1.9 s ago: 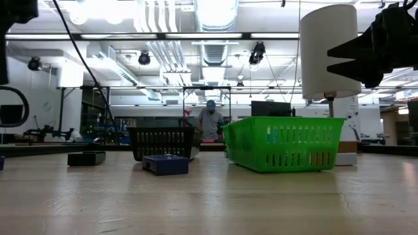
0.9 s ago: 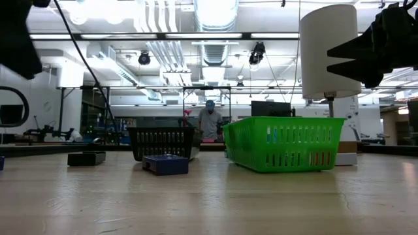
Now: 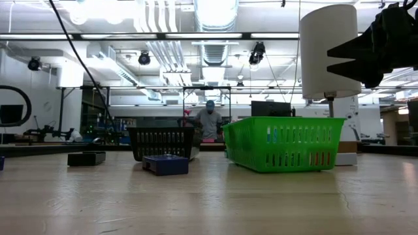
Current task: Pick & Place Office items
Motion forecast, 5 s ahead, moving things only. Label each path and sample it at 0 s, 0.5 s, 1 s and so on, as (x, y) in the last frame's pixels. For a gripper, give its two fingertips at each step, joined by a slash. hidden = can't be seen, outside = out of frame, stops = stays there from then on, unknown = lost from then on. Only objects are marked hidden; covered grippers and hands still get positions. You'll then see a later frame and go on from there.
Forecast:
white plug adapter: hidden hidden hidden hidden hidden (9, 153) (75, 154) (86, 155) (86, 155) (86, 155) (81, 154)
small black box: (86, 159) (86, 159) (86, 159) (86, 159) (86, 159) (86, 159) (100, 159) (105, 159) stops
robot's left gripper: outside outside outside outside outside outside (62, 149)/(64, 146) (69, 141)/(64, 134) (102, 125)/(93, 128) (90, 139)/(72, 144) (92, 147)/(74, 153)

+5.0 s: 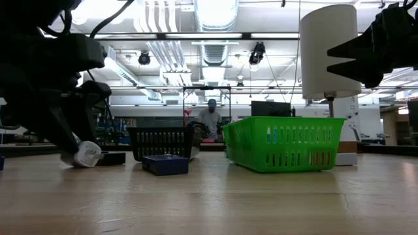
white plug adapter: (81, 154) (65, 156) (61, 156) (69, 149) (98, 108) (153, 63) (209, 62) (239, 79) (252, 97) (263, 111) hidden
robot's left gripper: (92, 147)/(74, 153) (75, 156)/(51, 159) (73, 158)/(57, 161) (77, 156)/(61, 158) (107, 116)/(94, 113) (165, 55)/(158, 49) (211, 66)/(209, 60) (255, 87)/(256, 84) (261, 108)/(263, 107) (260, 109)/(264, 107) (228, 90)/(227, 82)

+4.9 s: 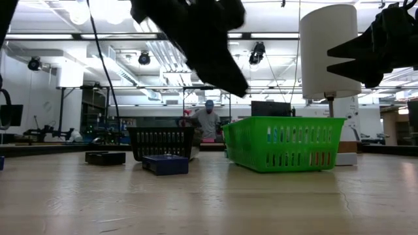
robot's left gripper: (245, 96)/(246, 91) (173, 62)/(162, 50) (91, 96)/(78, 83) (11, 105)/outside outside outside outside outside outside outside outside

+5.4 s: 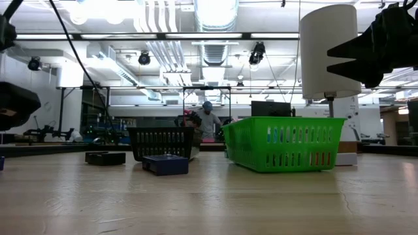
light green cylindrical container: hidden hidden hidden hidden (38, 107) (121, 89) (170, 89) (216, 97) (236, 99) (239, 98) (238, 106)
robot's left gripper: outside outside outside outside (53, 112)/(18, 108) (133, 92)/(117, 88) (178, 92)/(169, 91) (225, 98)/(220, 99) (243, 102)/(238, 102) stops

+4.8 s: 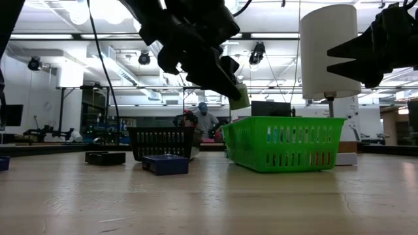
light green cylindrical container: (238, 97) (238, 121) (235, 121) (233, 120) stops
robot's left gripper: (245, 99)/(237, 98) (244, 123)/(237, 123) (246, 116)/(238, 114) (246, 108)/(235, 103) (221, 67)/(213, 55) (166, 82)/(163, 72) (125, 99)/(125, 86) (61, 103)/(65, 84) outside outside outside

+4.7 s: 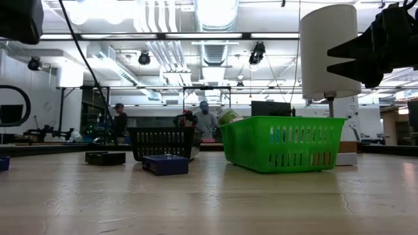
white bottle: hidden hidden hidden hidden hidden (57, 108) (142, 77) (209, 70) (246, 84) (264, 108) (270, 110)
robot's left gripper: outside outside outside outside outside (69, 109)/(67, 98) (161, 83)/(165, 74) (221, 66)/(226, 56) (254, 81)/(261, 75) (273, 108)/(281, 104) (274, 107)/(285, 100)

